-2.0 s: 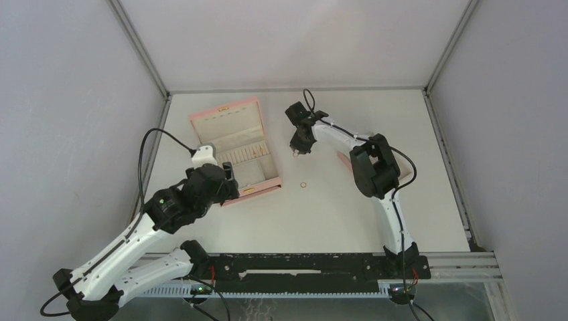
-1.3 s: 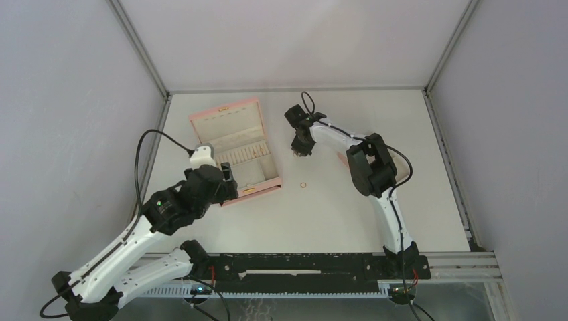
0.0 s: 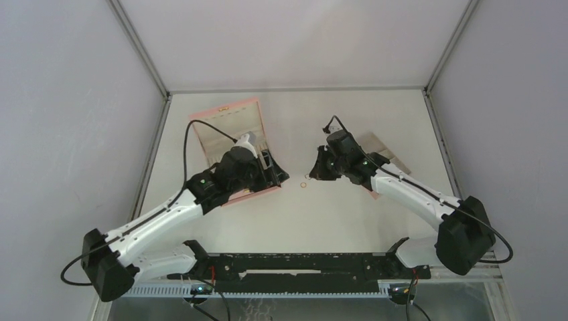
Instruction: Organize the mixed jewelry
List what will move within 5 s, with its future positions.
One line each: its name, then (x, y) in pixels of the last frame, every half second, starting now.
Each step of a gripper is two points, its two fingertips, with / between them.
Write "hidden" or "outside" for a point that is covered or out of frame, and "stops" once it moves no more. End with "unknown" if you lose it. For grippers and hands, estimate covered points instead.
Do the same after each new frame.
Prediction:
small gold ring: (306, 176) (296, 174) (295, 174) (293, 176) (292, 176) (291, 177) (290, 178) (289, 178) (288, 178) (287, 178) (268, 160)
robot's left gripper: (272, 180)/(287, 175) (284, 178)/(292, 173) (291, 178)/(295, 174) (290, 175)/(291, 174) (289, 174)/(289, 174) (290, 175)/(290, 175) (289, 175)/(289, 175) (286, 172)/(286, 172) (286, 174)/(286, 174) (284, 174)/(286, 174) (225, 164)/(241, 155)
robot's right gripper: (310, 175)/(310, 175) (299, 172)/(299, 172) (297, 173)/(297, 173) (295, 175)/(295, 175) (291, 177)/(296, 176) (294, 174)/(297, 174) (293, 175)/(293, 176) (291, 175)/(291, 176) (288, 178)/(287, 178) (287, 177)/(287, 177) (272, 159)/(272, 159)

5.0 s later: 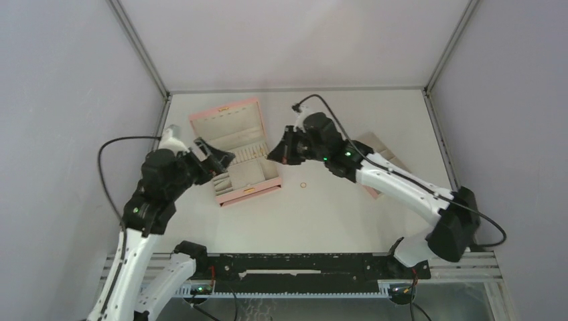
small gold ring: (266, 159) hidden hidden hidden hidden hidden hidden hidden (248, 155) stops
robot's left gripper: (216, 164)/(233, 155) (170, 186)/(190, 170) (164, 191)/(184, 174) (164, 192)/(184, 175) (164, 193)/(184, 176) (163, 194)/(183, 177) (163, 195)/(183, 178) (163, 195)/(183, 178) (164, 195)/(184, 178) (188, 198)/(210, 188) (233, 189)/(258, 188)
robot's right gripper: (270, 157)/(270, 157) (251, 155)/(251, 155) (250, 155)/(250, 155) (247, 156)/(247, 156) (247, 157)/(247, 157) (242, 157)/(248, 155) (246, 152)/(246, 152) (245, 153)/(245, 153) (244, 153)/(248, 152) (291, 149)/(299, 148) (310, 179)/(317, 178)

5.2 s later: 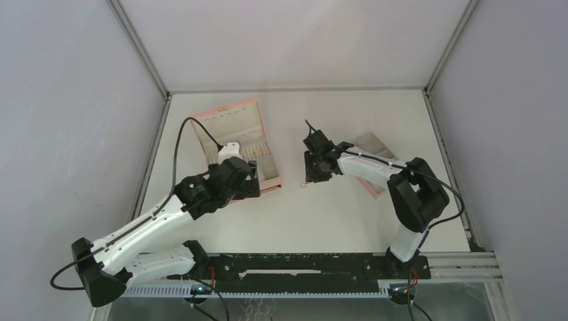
small gold ring: (304, 184) (304, 184) (304, 184) (303, 186) (302, 189) (301, 188) (300, 186) (299, 184) (300, 185) (299, 189) (294, 203)
robot's left gripper: (232, 186)/(257, 184) (222, 188)/(247, 183) (223, 188)/(247, 183) (223, 188)/(247, 183) (223, 188)/(248, 183) (251, 188)/(273, 185) (273, 186)/(290, 181) (291, 183)/(301, 179) (298, 183)/(301, 181) (296, 185)/(296, 185) (292, 202)/(292, 202)
robot's right gripper: (307, 181)/(313, 181) (304, 187)/(310, 187) (304, 180)/(309, 181) (304, 186)/(307, 186) (304, 188)/(304, 188) (309, 182)/(309, 182) (304, 182)/(304, 182) (303, 182)/(303, 182) (303, 182)/(303, 182) (306, 177)/(308, 178) (305, 195)/(308, 194)

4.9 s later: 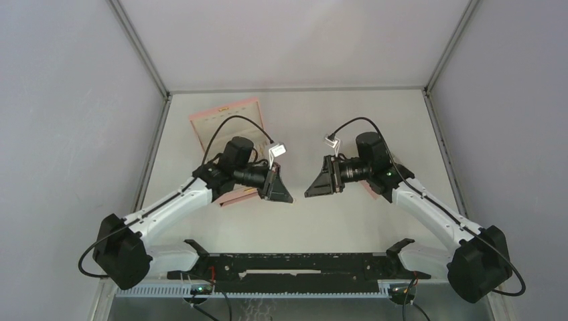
small gold ring: (294, 202) (292, 209) (292, 209) (292, 208) (292, 194) (296, 172) (295, 171) (294, 171) (294, 170) hidden hidden
robot's left gripper: (293, 200)/(293, 200) (291, 208)/(291, 208) (291, 208)/(291, 208) (290, 208)/(290, 208) (281, 189)/(287, 203) (275, 167)/(283, 174) (286, 166)/(288, 168) (293, 171)/(293, 171) (291, 170)/(291, 170) (245, 153)/(245, 153) (234, 161)/(234, 161)
robot's right gripper: (305, 193)/(308, 192) (301, 203)/(302, 201) (293, 206)/(294, 206) (291, 209)/(291, 209) (297, 192)/(297, 192) (299, 171)/(299, 171) (296, 171)/(296, 171) (294, 172)/(294, 172) (294, 172)/(294, 172) (307, 167)/(312, 168) (311, 177)/(316, 178)

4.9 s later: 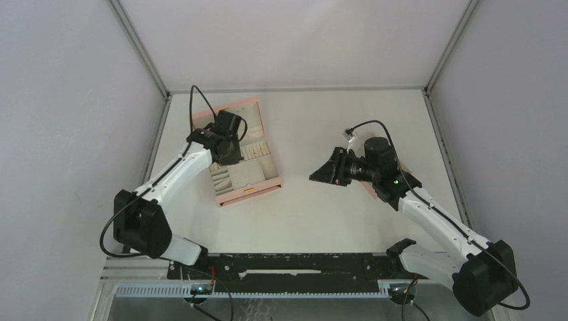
robot's left gripper: (235, 162)/(235, 162) (231, 158)/(231, 158) (231, 158)/(231, 158) (229, 163)/(229, 163) (230, 164)/(230, 164) (224, 163)/(231, 161) (230, 161)/(230, 161) (223, 154)/(223, 154) (195, 124)/(209, 120) (187, 100)/(203, 94) (197, 112)/(212, 107)

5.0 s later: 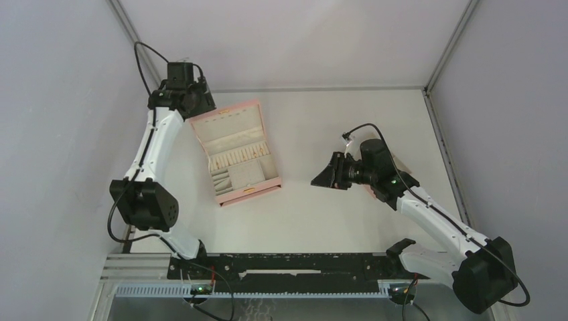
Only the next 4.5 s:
pink jewelry box with hinged lid: (236, 153) (241, 164) (244, 169) stops
robot's left gripper: (197, 112)/(213, 107) (213, 148)/(228, 145) (221, 164)/(235, 161) (224, 157)/(240, 155) (213, 163)/(229, 160) (223, 176)/(238, 175) (232, 178)/(246, 178) (241, 174)/(253, 173) (240, 169)/(252, 168) (240, 175)/(252, 174)
robot's right gripper: (312, 182)/(316, 183) (328, 170)/(333, 172) (340, 165)/(348, 168) (355, 165)/(365, 169) (383, 173)/(392, 181) (378, 173)/(386, 180) stops

